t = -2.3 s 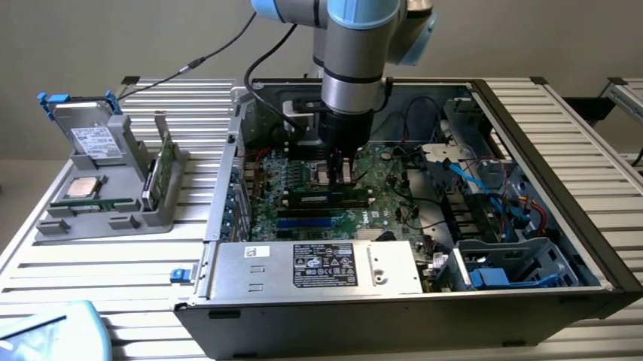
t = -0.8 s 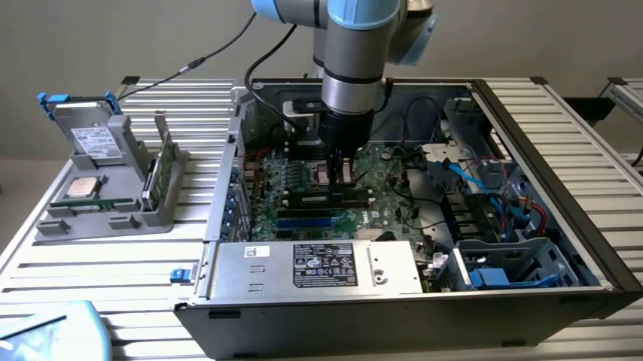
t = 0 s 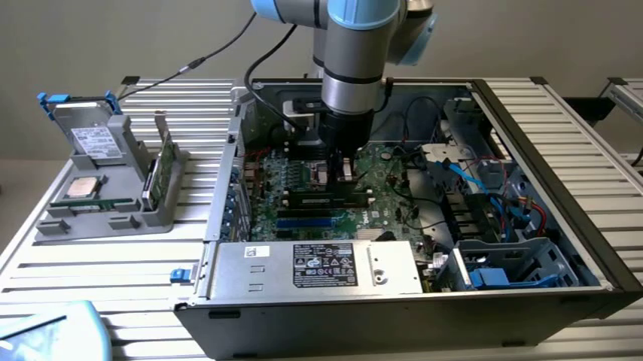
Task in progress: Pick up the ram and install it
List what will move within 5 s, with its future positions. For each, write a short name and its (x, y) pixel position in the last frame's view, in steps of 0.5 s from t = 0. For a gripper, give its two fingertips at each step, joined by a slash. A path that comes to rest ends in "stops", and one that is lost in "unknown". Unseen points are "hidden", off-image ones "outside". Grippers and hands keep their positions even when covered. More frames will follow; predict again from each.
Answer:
gripper: (332, 192)/(334, 205) (332, 188)/(335, 203) (332, 183)/(335, 198) (333, 180)/(336, 195) (333, 185)/(335, 191) (334, 188)/(334, 188) (334, 188)/(334, 188) (334, 188)/(334, 188) (335, 188)/(335, 188) (342, 188)/(342, 188) (349, 187)/(349, 188)

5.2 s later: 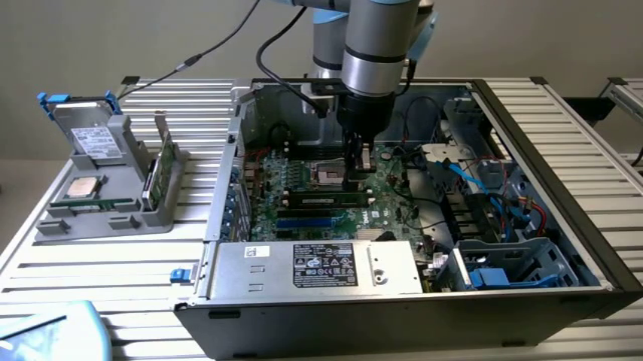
gripper: (349, 187)/(349, 188) (349, 189)/(349, 189) (349, 191)/(350, 191) (349, 192)/(349, 192) (349, 193)/(349, 193) (349, 194)/(349, 194) (349, 192)/(349, 192) (346, 191)/(346, 191) (340, 191)/(340, 192) (335, 192)/(335, 192) (330, 192)/(330, 192)

